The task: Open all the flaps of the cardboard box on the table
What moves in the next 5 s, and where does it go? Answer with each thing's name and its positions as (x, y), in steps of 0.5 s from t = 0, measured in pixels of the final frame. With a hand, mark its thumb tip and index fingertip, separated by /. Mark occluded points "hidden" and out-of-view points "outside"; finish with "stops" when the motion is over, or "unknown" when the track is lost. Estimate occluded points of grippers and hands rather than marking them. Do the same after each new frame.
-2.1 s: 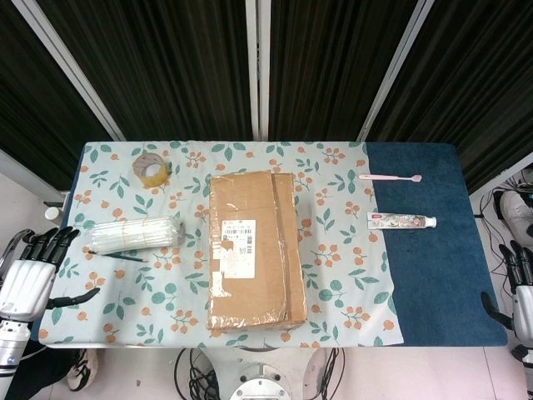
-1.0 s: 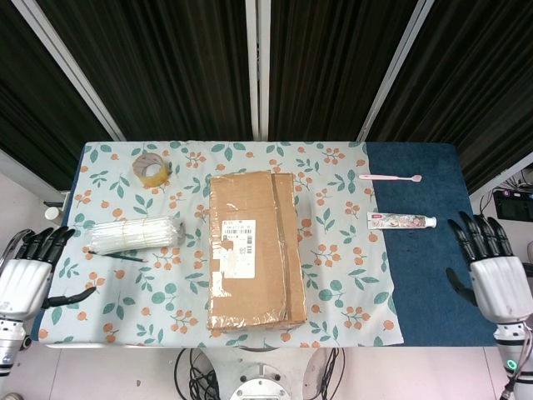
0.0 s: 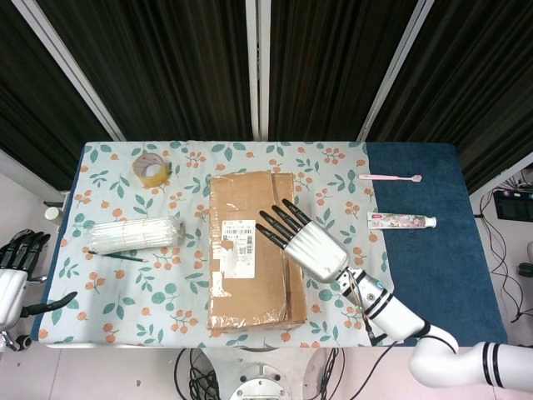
brown cardboard box: (256, 251) (255, 251) (251, 248) (252, 251) (242, 250) (247, 252) (252, 252) stops
left robot hand: (77, 293)/(50, 235) (73, 294)/(46, 235) (70, 296)/(43, 238) (65, 293)/(37, 235) (58, 291)/(27, 232) (67, 290)/(39, 229) (106, 286)/(95, 224) (176, 283)/(198, 234) (220, 279)/(252, 240) (216, 273)/(249, 235) (222, 277)/(253, 238)
right robot hand: (287, 253)/(257, 226) (277, 256)/(241, 233) (248, 248)/(204, 221) (207, 244)/(162, 214) (173, 248)/(128, 219) (217, 230)/(178, 196) (339, 197)/(316, 148) (461, 211)/(472, 154) (473, 218)/(486, 163) (474, 220)/(488, 167) (477, 222)/(493, 167)

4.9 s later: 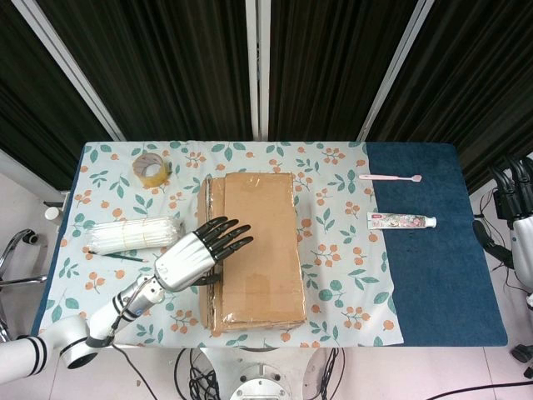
brown cardboard box: (252, 252) (252, 252) (255, 251) (256, 250) (257, 249) (262, 250) (275, 247) (262, 252) stops
left robot hand: (221, 277)/(252, 238) (226, 277)/(257, 237) (233, 275)/(269, 228) (250, 270)/(290, 221) (278, 266)/(324, 220) (312, 263)/(357, 222) (325, 263)/(372, 222) (285, 250)/(324, 206) (264, 251)/(296, 209) (264, 238)/(295, 200) (261, 214)/(290, 177)
right robot hand: (476, 222)/(491, 168) (482, 222)/(501, 167) (486, 221)/(507, 167) (494, 221)/(516, 167) (505, 222)/(528, 169) (516, 224)/(531, 171) (519, 226)/(531, 172) (506, 226)/(527, 170) (495, 225)/(522, 170) (498, 225)/(528, 171) (500, 226)/(530, 171)

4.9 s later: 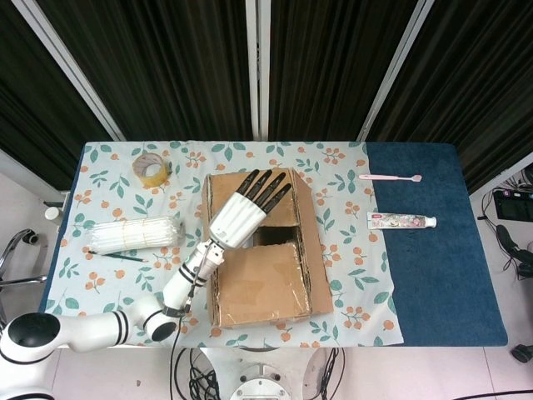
brown cardboard box: (263, 248) (263, 248) (261, 237) (261, 235) (263, 247) stops
left robot hand: (261, 222)/(291, 185) (260, 182)/(289, 144) (253, 142)/(273, 104) (245, 143)/(256, 98) (187, 185)/(181, 126) (100, 243)/(66, 186) (79, 257)/(45, 200) (72, 261)/(37, 202) (74, 261)/(40, 203) (81, 259)/(48, 201) (96, 258)/(66, 198)
right robot hand: (500, 226)/(530, 171) (500, 225)/(530, 171) (500, 223)/(528, 169) (484, 222)/(502, 169) (439, 216)/(422, 175) (356, 215)/(323, 187) (293, 233)/(264, 208) (270, 250)/(245, 233) (266, 251)/(247, 244) (274, 248)/(251, 247) (285, 265)/(255, 263)

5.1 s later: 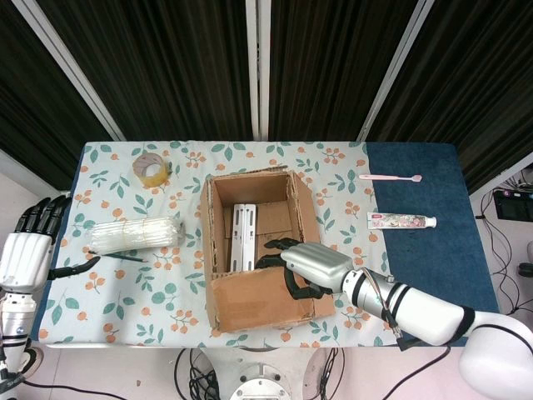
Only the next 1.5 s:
brown cardboard box: (263, 250) (263, 252) (264, 262) (263, 257)
left robot hand: (99, 258)/(70, 198) (105, 258)/(77, 198) (108, 258)/(82, 199) (104, 267)/(78, 208)
right robot hand: (287, 270)/(256, 267) (288, 307)/(252, 311) (315, 336)/(269, 342) (382, 238)/(347, 200)

